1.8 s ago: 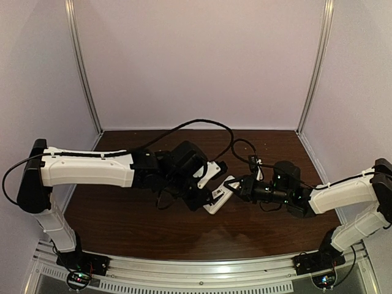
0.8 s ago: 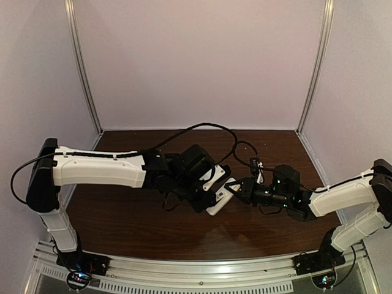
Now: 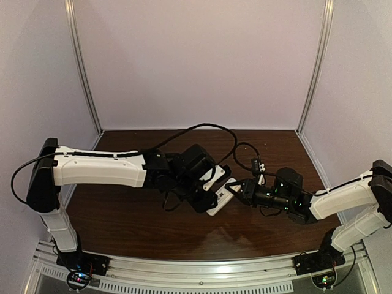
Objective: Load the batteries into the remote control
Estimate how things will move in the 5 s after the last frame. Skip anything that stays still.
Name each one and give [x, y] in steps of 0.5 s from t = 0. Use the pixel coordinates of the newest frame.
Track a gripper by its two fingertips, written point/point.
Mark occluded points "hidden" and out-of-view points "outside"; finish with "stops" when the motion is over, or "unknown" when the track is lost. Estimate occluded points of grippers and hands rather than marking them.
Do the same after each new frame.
robot's left gripper: [209, 199]/[216, 206] [207, 196]/[218, 208] [195, 184]/[211, 201] [195, 186]/[208, 200] [196, 189]/[209, 201] [197, 189]/[209, 201] [197, 189]/[209, 202] [198, 192]/[209, 205] [201, 193]/[211, 203] [198, 194]/[207, 206] [196, 193]/[207, 207]
robot's right gripper: [225, 186]/[227, 188] [226, 185]/[227, 187] [225, 184]/[226, 186] [223, 184]/[223, 186] [222, 184]/[222, 186] [220, 185]/[220, 188] [221, 186]/[221, 189] [220, 187]/[221, 190] [218, 188]/[219, 190] [220, 185]/[220, 187] [220, 185]/[221, 187]

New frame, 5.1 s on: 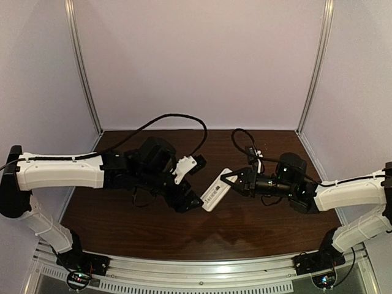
white remote control: [218, 190] [222, 184] [224, 181] [222, 176] [220, 171] [220, 167] [219, 165] [215, 171] [218, 200] [220, 210] [219, 211]
robot's left gripper: [190, 188]/[202, 204] [197, 182]/[213, 203] [209, 183]/[221, 197] [211, 186]/[220, 195] [212, 176]/[215, 187] [217, 177]/[215, 189] [216, 176]/[215, 187] [183, 155]/[187, 171] [145, 161]/[164, 166] [143, 167]/[163, 172] [136, 167]/[157, 171]
robot's right gripper: [221, 178]/[222, 180] [226, 173]/[228, 175] [226, 170]/[228, 172] [224, 165]/[230, 172] [234, 143]/[236, 141] [227, 153]/[222, 142] [221, 150]/[219, 143] [210, 155]/[214, 149] [205, 189]/[214, 183] [208, 204]/[217, 198] [206, 206]/[214, 199]

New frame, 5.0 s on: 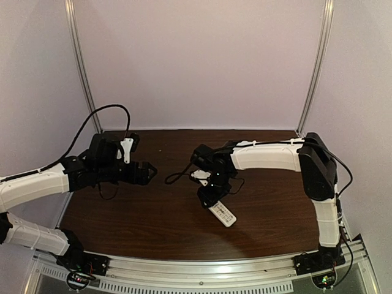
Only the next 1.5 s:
robot's left gripper: [136, 168]/[156, 171] [132, 167]/[152, 169] [131, 163]/[151, 164] [131, 131]/[152, 132]
robot's right gripper: [206, 206]/[214, 199] [204, 208]/[214, 201] [197, 207]/[212, 197] [226, 152]/[245, 151]

